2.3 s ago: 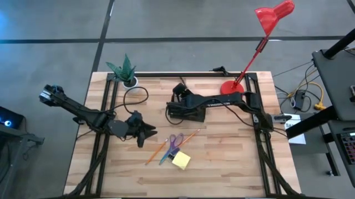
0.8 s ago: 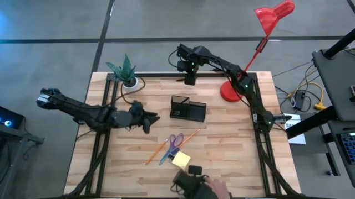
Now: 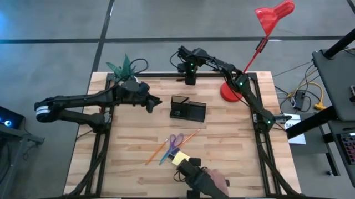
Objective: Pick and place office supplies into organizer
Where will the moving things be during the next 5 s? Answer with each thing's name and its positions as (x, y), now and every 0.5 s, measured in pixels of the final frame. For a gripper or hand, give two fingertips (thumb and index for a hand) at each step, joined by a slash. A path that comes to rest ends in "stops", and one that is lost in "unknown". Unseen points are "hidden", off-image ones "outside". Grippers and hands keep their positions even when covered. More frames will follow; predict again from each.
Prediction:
black pen: (187, 81) (187, 81) (187, 81) (187, 82) (187, 82) (187, 82) (184, 82) (179, 81) (174, 81) (169, 82) (167, 85)
human hand: (202, 175)/(205, 169) (202, 176)/(205, 170) (202, 178)/(205, 172) (202, 178)/(205, 173) (202, 179)/(205, 174) (204, 181)/(208, 176) outside outside outside outside outside
robot's left gripper: (159, 98)/(161, 100) (158, 96)/(161, 98) (158, 94)/(160, 96) (158, 94)/(160, 96) (158, 95)/(160, 97) (158, 95)/(160, 97) (158, 95)/(160, 96) (158, 94)/(160, 96) (156, 91)/(158, 93) (147, 92)/(149, 94) (144, 94)/(146, 96)
robot's right gripper: (187, 79)/(187, 75) (187, 81)/(187, 77) (188, 84)/(188, 80) (188, 83)/(188, 83) (189, 84)/(189, 83) (189, 84)/(189, 84) (184, 84)/(184, 84) (181, 85)/(181, 85) (174, 82)/(174, 82) (170, 84)/(170, 83) (167, 88)/(167, 88)

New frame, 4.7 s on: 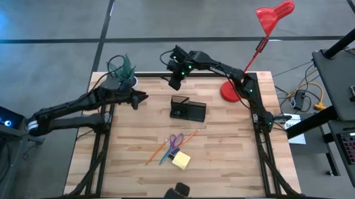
black pen: (169, 82) (165, 87) (170, 91) (174, 95) (176, 100) (176, 103) (179, 105) stops
robot's left gripper: (145, 93)/(147, 95) (144, 95)/(146, 97) (146, 97)/(147, 99) (150, 96)/(152, 99) (151, 94)/(153, 96) (150, 93)/(152, 96) (150, 94)/(152, 96) (151, 94)/(153, 96) (154, 102)/(155, 105) (158, 120)/(159, 123) (158, 120)/(159, 123)
robot's right gripper: (170, 83)/(170, 83) (166, 92)/(166, 92) (172, 93)/(173, 93) (175, 97)/(176, 97) (176, 103)/(177, 102) (177, 105)/(179, 101) (183, 107)/(185, 102) (183, 102)/(185, 96) (184, 124)/(183, 118) (178, 138)/(175, 133) (180, 141)/(177, 135)

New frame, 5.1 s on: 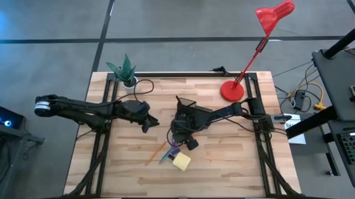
purple-handled scissors: (172, 148) (171, 145) (173, 136) (175, 127) (177, 118) (172, 122) (175, 117) (169, 105) (169, 111) (173, 111) (174, 112)
orange pencil: (157, 151) (157, 151) (154, 141) (152, 130) (149, 120) stops
robot's left gripper: (158, 120)/(159, 123) (159, 120)/(160, 122) (158, 118)/(159, 121) (155, 111)/(156, 115) (153, 109)/(154, 113) (152, 110)/(153, 113) (147, 116)/(148, 120) (143, 118)/(144, 121) (139, 119)/(141, 122) (136, 120)/(137, 123) (136, 124)/(139, 126)
robot's right gripper: (181, 140)/(178, 135) (182, 138)/(182, 137) (182, 130)/(182, 130) (191, 124)/(191, 123) (192, 129)/(192, 128) (170, 138)/(170, 139) (168, 123)/(168, 123) (161, 113)/(161, 113) (163, 117)/(163, 117) (167, 114)/(167, 114) (168, 114)/(168, 114)

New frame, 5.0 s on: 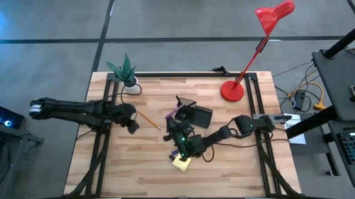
purple-handled scissors: (174, 112) (175, 111) (175, 111) (176, 110) (176, 109) (174, 108) (176, 113) (178, 111) (179, 106) stops
robot's left gripper: (136, 124)/(139, 126) (142, 125)/(145, 128) (134, 118)/(136, 121) (132, 110)/(135, 114) (136, 108)/(139, 111) (138, 107)/(141, 110) (139, 108)/(142, 111) (146, 106)/(149, 109) (150, 97)/(153, 99) stops
robot's right gripper: (168, 114)/(168, 114) (169, 114)/(168, 114) (170, 116)/(170, 116) (168, 108)/(168, 108) (171, 112)/(171, 113) (168, 112)/(168, 112) (169, 117)/(169, 118) (172, 113)/(172, 113) (176, 105)/(175, 105) stops

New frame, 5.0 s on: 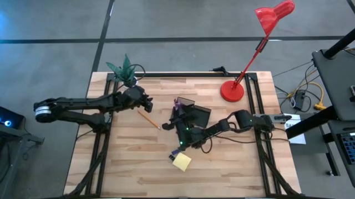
robot's left gripper: (149, 96)/(152, 98) (147, 92)/(150, 94) (149, 93)/(152, 95) (140, 93)/(140, 97) (125, 82)/(122, 86) (124, 81)/(121, 85) (141, 93)/(140, 97) (144, 107)/(143, 111) (143, 117)/(142, 121) stops
robot's right gripper: (178, 105)/(175, 106) (179, 122)/(177, 124) (181, 135)/(182, 135) (183, 134)/(186, 131) (177, 127)/(181, 123) (171, 118)/(173, 114) (191, 123)/(191, 120) (198, 133)/(197, 131) (202, 147)/(199, 143) (203, 142)/(201, 138) (200, 139)/(197, 136)

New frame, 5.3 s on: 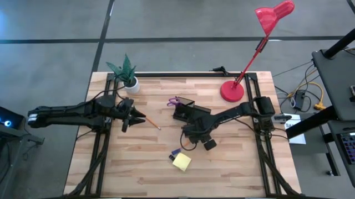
robot's left gripper: (145, 116)/(145, 119) (145, 115)/(145, 119) (146, 114)/(146, 117) (147, 110)/(147, 114) (168, 132)/(168, 134) (181, 139)/(181, 139) (179, 135)/(179, 135) (180, 141)/(180, 141) stops
robot's right gripper: (203, 137)/(201, 133) (203, 135)/(202, 134) (204, 128)/(204, 128) (205, 130)/(204, 130) (208, 135)/(207, 133) (207, 135)/(208, 135) (202, 122)/(202, 121) (204, 121)/(204, 121) (201, 124)/(201, 124) (198, 126)/(198, 126) (200, 122)/(200, 122)

